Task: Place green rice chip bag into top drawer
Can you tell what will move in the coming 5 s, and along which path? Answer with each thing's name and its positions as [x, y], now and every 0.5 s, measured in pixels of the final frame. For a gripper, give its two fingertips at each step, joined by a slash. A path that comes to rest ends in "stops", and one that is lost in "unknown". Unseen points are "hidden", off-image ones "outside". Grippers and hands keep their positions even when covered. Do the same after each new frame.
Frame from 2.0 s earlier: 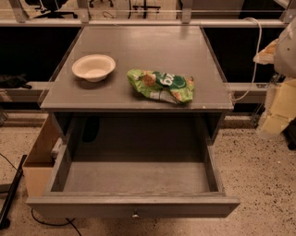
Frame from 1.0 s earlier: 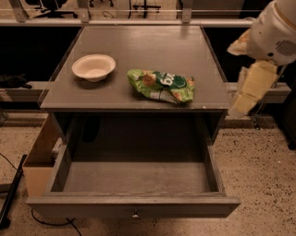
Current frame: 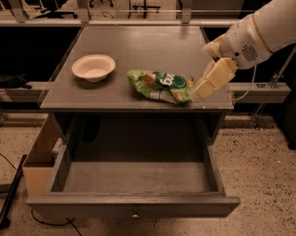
robot gripper with yellow fingers: [194, 98]/[203, 49] [192, 97]/[202, 49] [182, 100]/[195, 51] [171, 102]/[187, 55] [167, 101]/[184, 56] [164, 100]/[180, 58] [159, 103]/[177, 63] [154, 107]/[171, 72] [154, 100]/[166, 77] [156, 97]/[164, 79] [155, 95]/[162, 79]

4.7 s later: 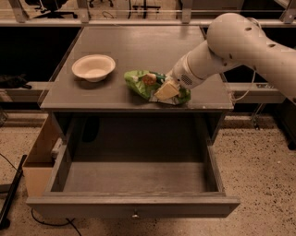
green rice chip bag: [158, 87] [157, 86] [167, 78] [183, 76] [201, 90] [207, 119] [202, 143] [188, 156] [169, 156] [161, 161] [157, 161]
robot gripper with yellow fingers: [156, 96]/[163, 80] [155, 94]/[162, 78] [166, 86]/[173, 69] [183, 83]/[191, 64] [202, 100]/[209, 77] [207, 126]/[215, 104] [201, 150]/[209, 128] [187, 165]/[195, 143] [168, 163]/[176, 144] [159, 168]/[167, 151] [155, 167]/[163, 153]

